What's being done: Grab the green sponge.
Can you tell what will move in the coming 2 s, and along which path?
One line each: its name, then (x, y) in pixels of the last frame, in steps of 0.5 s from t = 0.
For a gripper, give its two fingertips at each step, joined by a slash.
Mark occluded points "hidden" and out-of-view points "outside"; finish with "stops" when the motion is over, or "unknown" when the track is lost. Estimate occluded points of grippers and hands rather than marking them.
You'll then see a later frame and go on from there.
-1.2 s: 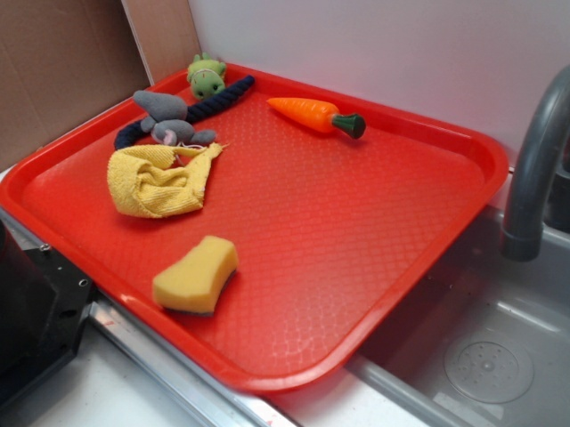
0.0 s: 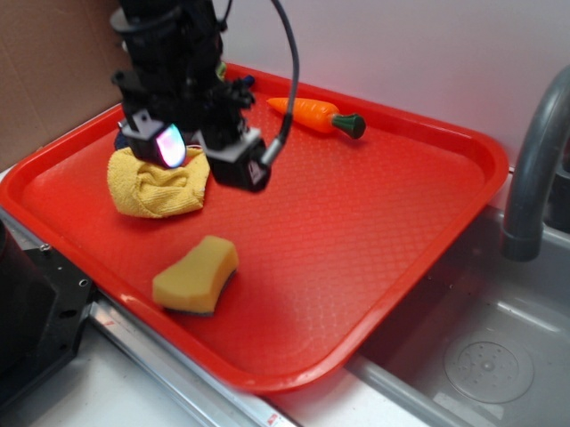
yellow sponge with green underside: (197, 277) (197, 280) (203, 298) (193, 291) (160, 127)
robot's right gripper: (177, 162)/(243, 175) (170, 220)/(234, 230) (207, 297)/(269, 315) (217, 313)/(254, 327) (181, 138)/(202, 147)

